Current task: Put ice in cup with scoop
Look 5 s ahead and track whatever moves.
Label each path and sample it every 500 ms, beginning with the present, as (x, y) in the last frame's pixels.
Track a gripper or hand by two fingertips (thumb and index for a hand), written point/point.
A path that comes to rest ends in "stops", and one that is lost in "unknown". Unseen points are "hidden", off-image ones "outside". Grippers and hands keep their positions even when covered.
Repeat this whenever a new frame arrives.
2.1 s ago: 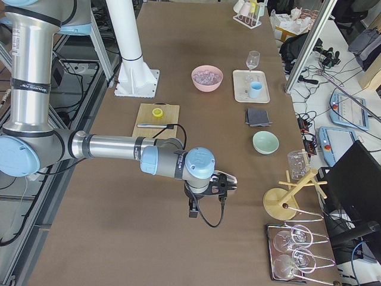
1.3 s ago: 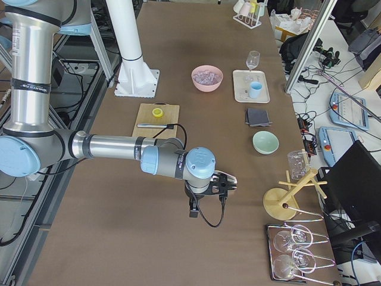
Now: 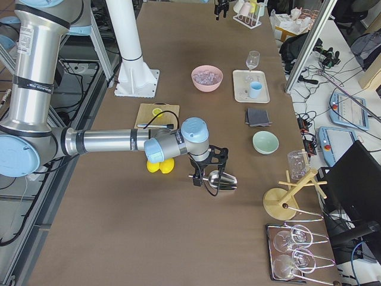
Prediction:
metal scoop: (218, 180) (218, 180) (218, 180) (218, 180) (218, 180) (218, 180) (218, 180) (218, 179) (218, 176) (221, 167) (225, 155)
left gripper: (217, 20)/(225, 17) (213, 29)/(222, 27) (208, 38)/(219, 36) (204, 45)/(216, 45) (203, 51)/(216, 51) (202, 57)/(215, 57) (201, 62)/(215, 62) (200, 67)/(215, 67) (199, 68)/(213, 68) stops
right gripper: (197, 186)/(199, 172) (195, 185)/(198, 172) (193, 185)/(196, 171) (192, 184)/(195, 171) (191, 185)/(194, 171) (191, 184)/(194, 172) (191, 182)/(193, 173) (190, 180)/(192, 174) (190, 177)/(191, 172) (195, 170)/(195, 166) (201, 162)/(200, 158)
human hand: outside outside outside (368, 57)/(370, 61) (364, 60)/(364, 65) (362, 62)/(361, 67) stops

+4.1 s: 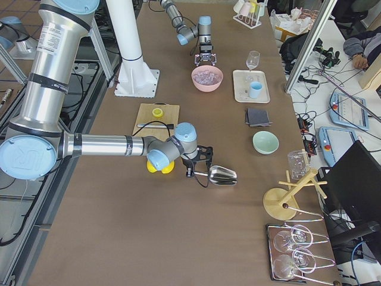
metal scoop: (218, 175) (222, 164) (226, 152) (230, 140) (225, 121) (221, 101) (219, 91) (217, 83) (217, 78) (214, 78) (211, 78)
right gripper: (190, 176)/(191, 172) (196, 167)/(196, 164) (203, 159)/(202, 156) (209, 150)/(207, 147) (212, 127)/(209, 126) (215, 105)/(211, 105) (215, 95)/(211, 95) (214, 86)/(211, 86) (214, 81)/(211, 81) (213, 78)/(209, 78) (211, 76)/(207, 76)

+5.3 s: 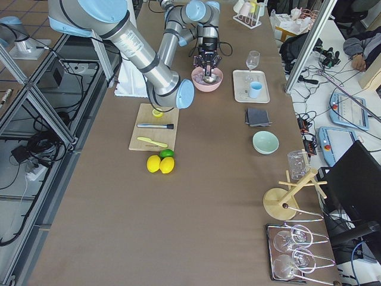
right gripper: (210, 74)/(206, 74) (208, 74)/(204, 74) (206, 73)/(203, 73) (207, 73)/(204, 73) (208, 74)/(205, 74) (210, 75)/(206, 75) (210, 78)/(207, 78) (209, 82)/(206, 82) (209, 86)/(206, 86) (211, 88)/(207, 88) (213, 91)/(209, 91)
human hand: (361, 64)/(363, 70) (361, 64)/(363, 70) (361, 64)/(363, 70) (367, 55)/(368, 60) (373, 44)/(375, 47) (377, 35)/(380, 38) outside outside (375, 46)/(375, 53) (370, 51)/(370, 58) (364, 57)/(366, 63)

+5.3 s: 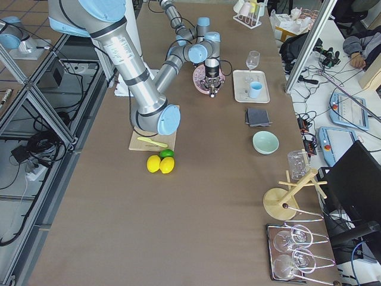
metal scoop: (210, 85) (209, 86) (209, 86) (210, 86) (210, 85) (220, 86) (232, 86) (244, 86) (255, 86) (253, 87) (251, 87)
left gripper: (197, 70)/(212, 69) (197, 70)/(212, 69) (197, 70)/(212, 69) (197, 70)/(212, 69) (197, 70)/(212, 69) (197, 68)/(212, 68) (197, 61)/(212, 60) (198, 51)/(213, 51) (199, 41)/(213, 41) (210, 20)/(221, 19) outside
right gripper: (214, 93)/(210, 93) (213, 94)/(210, 94) (213, 94)/(210, 94) (214, 94)/(210, 94) (214, 93)/(211, 93) (222, 95)/(218, 94) (231, 94)/(227, 94) (239, 93)/(235, 92) (247, 91)/(244, 90) stops

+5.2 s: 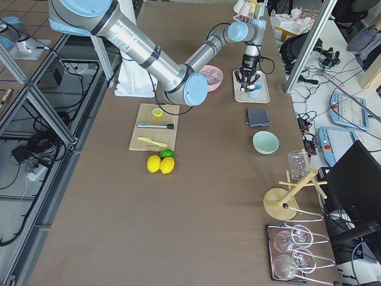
metal scoop: (251, 87) (251, 87) (251, 89) (248, 96) (244, 103) (237, 127) (232, 152) (228, 174) (226, 186) (224, 190) (223, 192)
right gripper: (246, 89)/(242, 88) (247, 89)/(244, 88) (247, 90)/(244, 89) (241, 99)/(237, 98) (234, 108)/(230, 107) (216, 132)/(215, 129) (206, 155)/(206, 152) (202, 176)/(203, 172) (200, 188)/(201, 184) (199, 193)/(199, 188) (200, 194)/(201, 187)

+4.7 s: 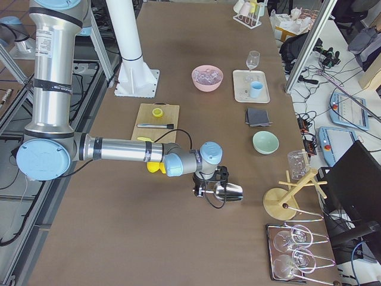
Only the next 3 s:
right gripper: (198, 195)/(199, 190) (201, 194)/(202, 186) (204, 193)/(205, 182) (206, 195)/(206, 181) (202, 202)/(203, 187) (200, 206)/(202, 191) (200, 207)/(201, 191)

